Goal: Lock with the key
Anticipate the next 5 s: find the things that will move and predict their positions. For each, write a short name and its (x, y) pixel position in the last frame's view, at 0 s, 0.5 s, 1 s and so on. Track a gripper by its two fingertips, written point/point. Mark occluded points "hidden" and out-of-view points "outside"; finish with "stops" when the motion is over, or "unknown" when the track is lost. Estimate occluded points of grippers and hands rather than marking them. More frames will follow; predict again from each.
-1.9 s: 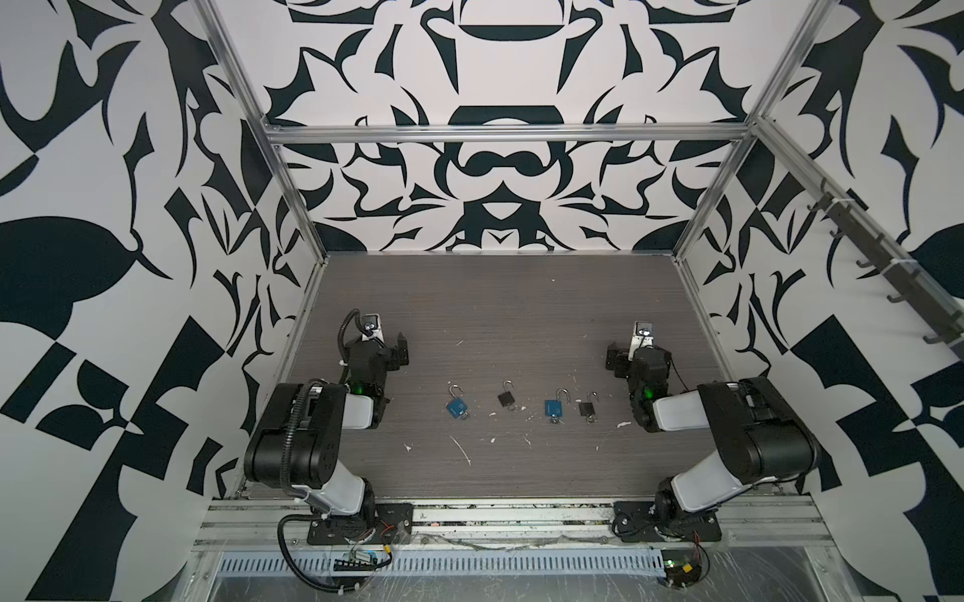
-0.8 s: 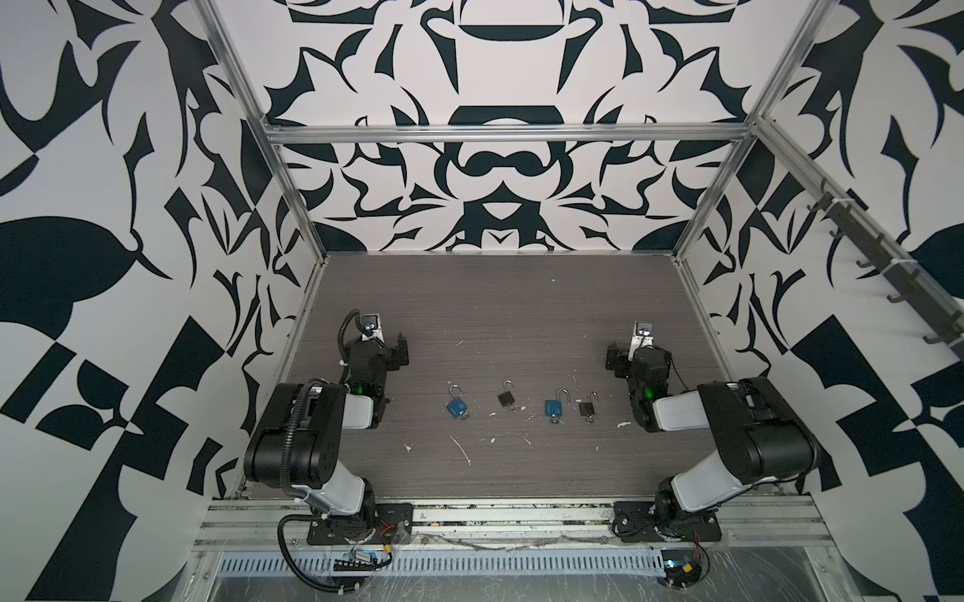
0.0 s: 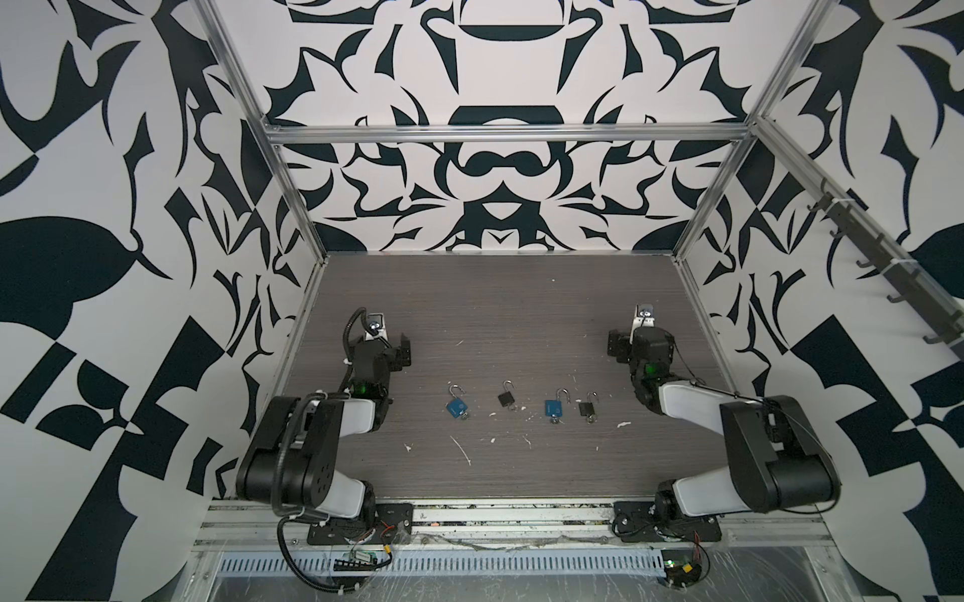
black padlock: (586, 406) (586, 406) (586, 406) (586, 406) (586, 406) (586, 406) (586, 406) (586, 406) (582, 402) (569, 391) (540, 377)
small silver key: (589, 418) (589, 418) (589, 418) (589, 418) (589, 418) (589, 418) (589, 418) (590, 419) (586, 415) (572, 402) (547, 391)
robot's left gripper: (364, 336)/(402, 334) (388, 291)/(428, 282) (448, 367)/(483, 362) (459, 372)/(492, 366) (461, 371)/(493, 366) (462, 372)/(494, 367) (462, 376)/(494, 371) (462, 381)/(494, 375) (463, 383)/(494, 376) (475, 376)/(502, 370) (499, 362)/(521, 355)
robot's right gripper: (617, 331)/(656, 334) (587, 320)/(627, 325) (590, 388)/(618, 395) (579, 407)/(598, 410) (579, 410)/(594, 411) (579, 408)/(593, 409) (578, 407)/(593, 408) (582, 409)/(595, 410) (582, 409)/(593, 409) (559, 383)/(570, 382) (531, 377)/(539, 374)

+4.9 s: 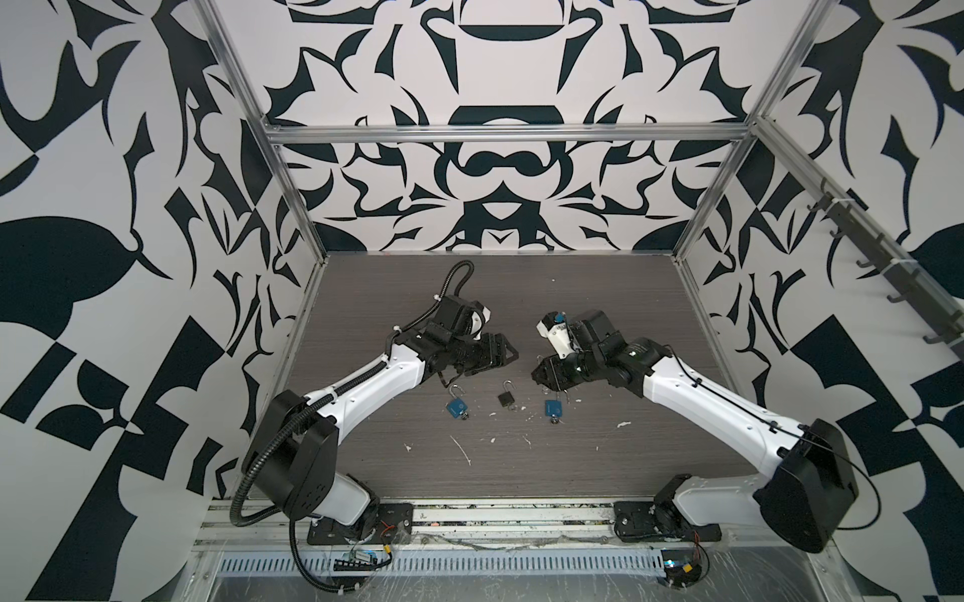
black padlock: (542, 378) (533, 374) (529, 373) (527, 373) (521, 366) (508, 332) (500, 310) (500, 307) (500, 305) (500, 302) (509, 305)
small silver key: (547, 391) hidden hidden hidden hidden hidden (514, 316) (514, 314) stops
robot's left gripper: (496, 363)/(518, 356) (508, 359)/(527, 352) (521, 360)/(532, 356) (528, 361)/(530, 360) (527, 353)/(529, 352) (502, 313)/(503, 311) (499, 300)/(499, 298) (502, 298)/(502, 296) stops
robot's right gripper: (534, 376)/(543, 372) (523, 377)/(532, 373) (517, 374)/(526, 370) (517, 374)/(526, 370) (511, 366)/(525, 360) (522, 327)/(538, 318) (523, 307)/(531, 301) (519, 302)/(524, 297) (512, 309)/(517, 303) (508, 313)/(512, 309) (508, 311)/(511, 308)

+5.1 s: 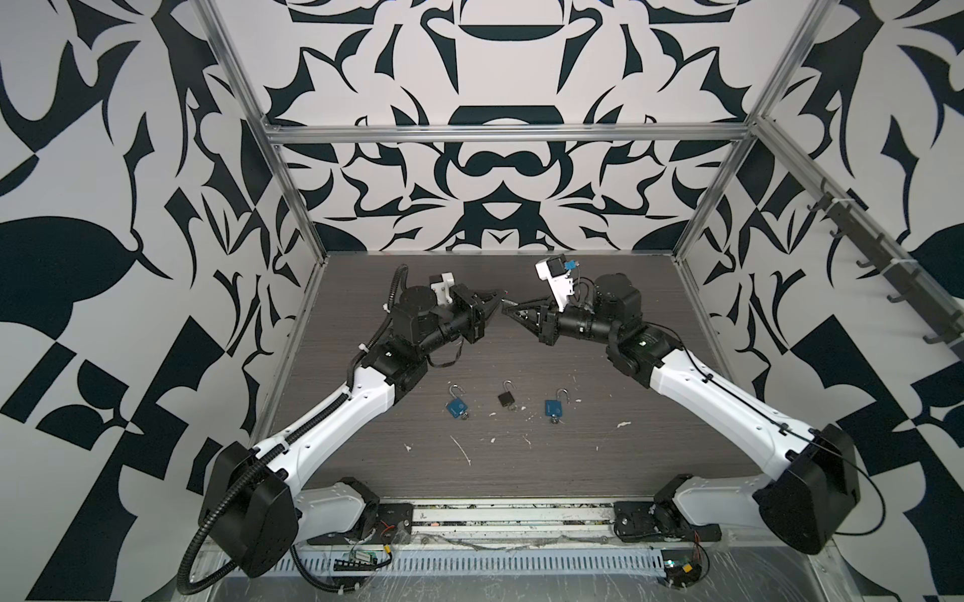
black padlock: (511, 306) (518, 303) (540, 317) (531, 321) (518, 326) (508, 317) (505, 310) (506, 309) (509, 308) (514, 309) (518, 313)
robot's left gripper: (504, 294)/(504, 292) (458, 280)/(480, 255) (429, 294)/(468, 302) (482, 308)/(495, 325) (491, 305)/(499, 319) (495, 311)/(500, 321) (500, 311)/(502, 316) stops
robot's right gripper: (509, 310)/(510, 308) (517, 306)/(519, 305) (542, 322)/(544, 323) (530, 324)/(531, 326) (523, 330)/(523, 332) (510, 321)/(510, 323) (509, 313)/(509, 315) (509, 312)/(510, 315) (517, 310)/(517, 312) (519, 312)/(519, 314) (522, 317)/(523, 318)

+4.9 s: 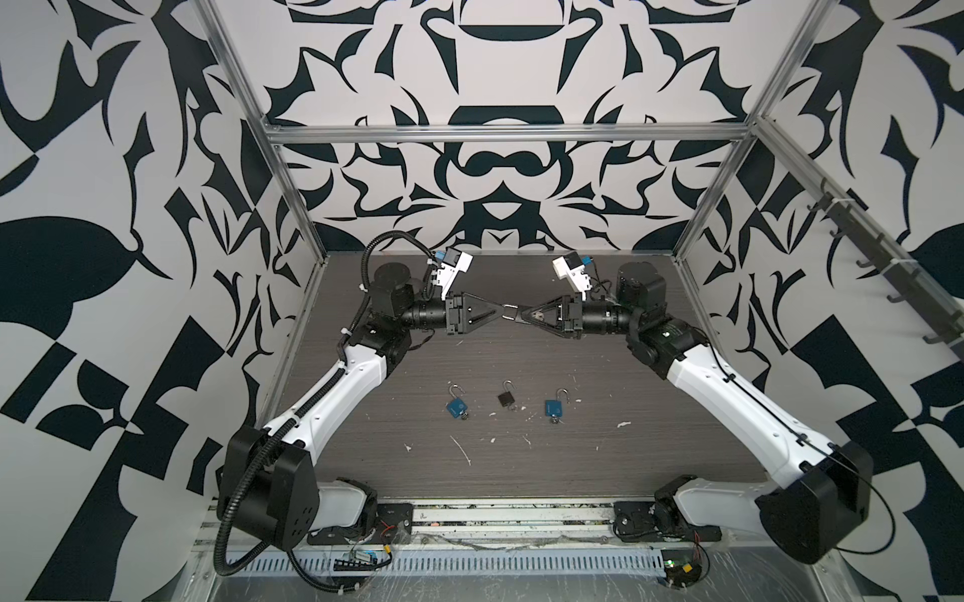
robot's left gripper: (501, 308)/(503, 311) (505, 309)/(506, 311) (508, 311)/(508, 311) (515, 307)/(516, 307) (522, 306)/(522, 306) (500, 303)/(505, 302) (501, 311)/(505, 313) (516, 324)/(518, 324) stops

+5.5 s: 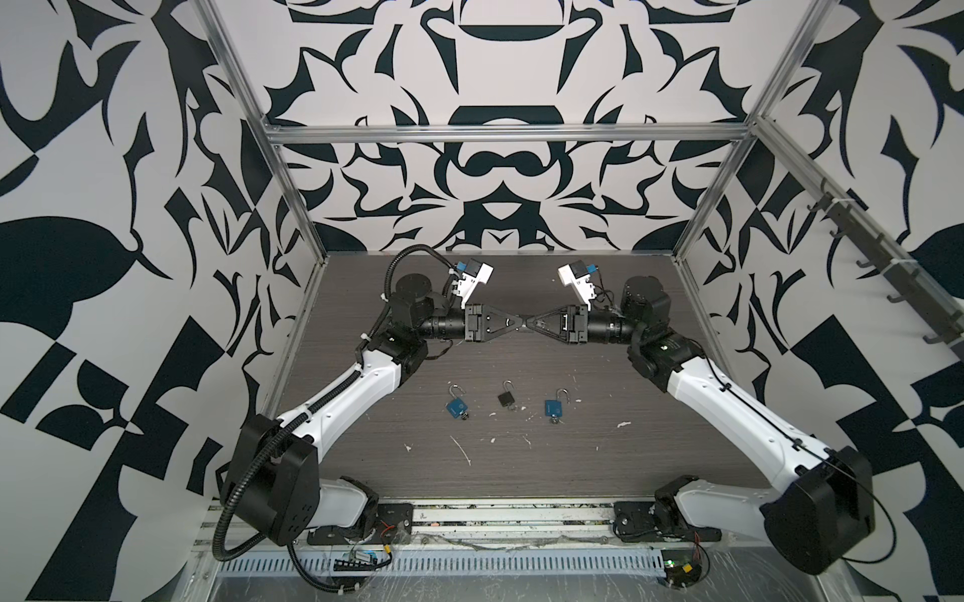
robot's right gripper: (527, 323)/(527, 323) (527, 322)/(527, 323) (530, 320)/(530, 321) (561, 307)/(564, 309) (542, 317)/(544, 318) (535, 318)/(537, 318) (534, 316)/(535, 317) (533, 317)/(534, 317) (533, 318)/(533, 318) (536, 319)/(536, 319) (557, 316)/(557, 316)

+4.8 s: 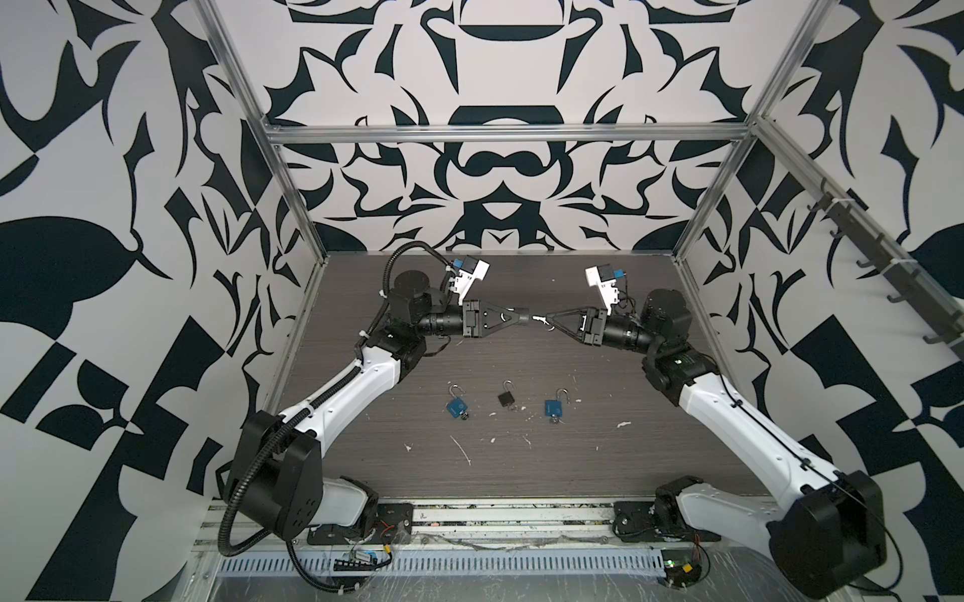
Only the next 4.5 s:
black padlock: (518, 316) (538, 310) (557, 331) (568, 343) (574, 353) (574, 361) (574, 366) (574, 367) (574, 367) hidden
small silver key: (542, 319) (583, 324) (586, 347) (585, 351) (585, 354) (586, 353) (590, 352) (593, 349) (591, 338) hidden
robot's left gripper: (517, 318)/(518, 318) (538, 313)/(540, 313) (556, 332)/(559, 332) (570, 346)/(572, 346) (574, 352)/(576, 352) (574, 361)/(576, 361) (570, 370)/(573, 369) (570, 360)/(582, 359) (543, 311)/(569, 315) (514, 287)/(546, 291)
robot's right gripper: (547, 317)/(547, 317) (585, 322)/(586, 323) (589, 347)/(589, 348) (587, 352)/(587, 352) (586, 356)/(586, 356) (586, 354)/(592, 359) (592, 352)/(598, 358) (594, 352)/(602, 359) (599, 339)/(607, 346) (559, 342)/(571, 344)

